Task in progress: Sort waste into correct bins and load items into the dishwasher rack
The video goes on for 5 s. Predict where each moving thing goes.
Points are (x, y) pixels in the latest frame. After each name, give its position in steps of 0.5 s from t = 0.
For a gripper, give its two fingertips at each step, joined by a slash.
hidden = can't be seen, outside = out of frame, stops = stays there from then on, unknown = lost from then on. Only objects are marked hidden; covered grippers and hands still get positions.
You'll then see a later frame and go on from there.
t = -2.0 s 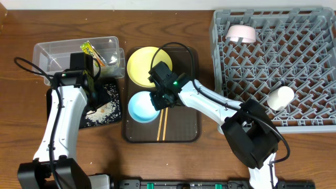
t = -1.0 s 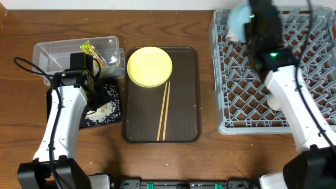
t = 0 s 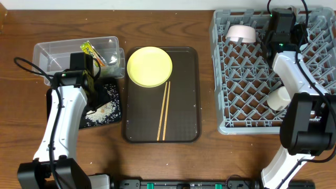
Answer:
yellow plate: (150, 67) (150, 67) (150, 67) (150, 67) (150, 67) (150, 67) (150, 69) (159, 65) (189, 49) (238, 46) (233, 54)
robot's right gripper: (307, 33)/(307, 33) (298, 40)/(298, 40) (278, 54)/(286, 52) (246, 50)/(267, 49) (180, 54)/(196, 49) (164, 68)/(177, 66) (172, 67)/(172, 67) (175, 62)/(175, 62) (221, 36)/(221, 36) (270, 31)/(270, 31) (258, 39)/(258, 39)

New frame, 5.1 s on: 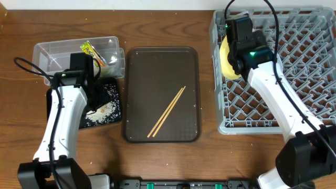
wooden chopstick: (169, 112) (169, 112) (169, 112) (169, 112) (169, 112) (171, 112) (177, 114) (179, 113) (187, 109) (214, 95) (249, 83)
robot's right gripper: (253, 40)/(254, 40) (235, 41)/(253, 38) (198, 61)/(213, 57) (164, 106)/(177, 104) (167, 113)/(179, 112) (169, 112)/(180, 111) (176, 105)/(185, 104) (181, 106)/(183, 105) (186, 102)/(186, 102) (209, 81)/(209, 81) (252, 74)/(252, 74)

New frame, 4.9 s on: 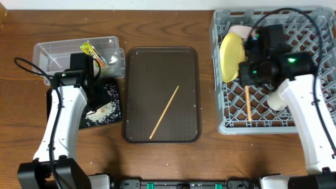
wooden chopstick: (246, 84) (253, 81) (234, 93) stops
wooden chopstick: (164, 112) (164, 112) (164, 112) (164, 112) (164, 112) (167, 111) (173, 107) (197, 89) (236, 75) (238, 80) (240, 85)
robot's right gripper: (245, 75)/(245, 75) (250, 69)/(250, 69) (242, 68)/(248, 68) (227, 59)/(236, 56) (175, 90)/(186, 89) (161, 110)/(172, 109) (173, 104)/(173, 104) (192, 82)/(192, 82) (247, 66)/(247, 66) (248, 71)/(249, 71) (242, 70)/(249, 70)

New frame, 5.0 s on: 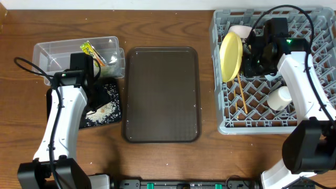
robot's left gripper: (87, 112)/(104, 101) (102, 98)/(125, 92) (101, 106)/(125, 102) (94, 118)/(121, 117) (93, 119)/(120, 117) (93, 119)/(120, 117) (93, 119)/(120, 117) (93, 119)/(120, 117) (93, 119)/(120, 117) (93, 119)/(120, 117) (91, 117)/(118, 115)
robot's right gripper: (242, 70)/(249, 70) (257, 59)/(269, 59) (257, 65)/(276, 66) (253, 97)/(284, 97) (251, 116)/(281, 117) (254, 113)/(285, 114) (250, 106)/(283, 102) (245, 107)/(274, 104) stops

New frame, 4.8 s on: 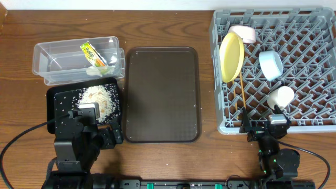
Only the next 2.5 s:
robot's left gripper: (93, 119)/(120, 117) (93, 113)/(119, 111) (90, 106)/(116, 104) (92, 109)/(117, 106) stops

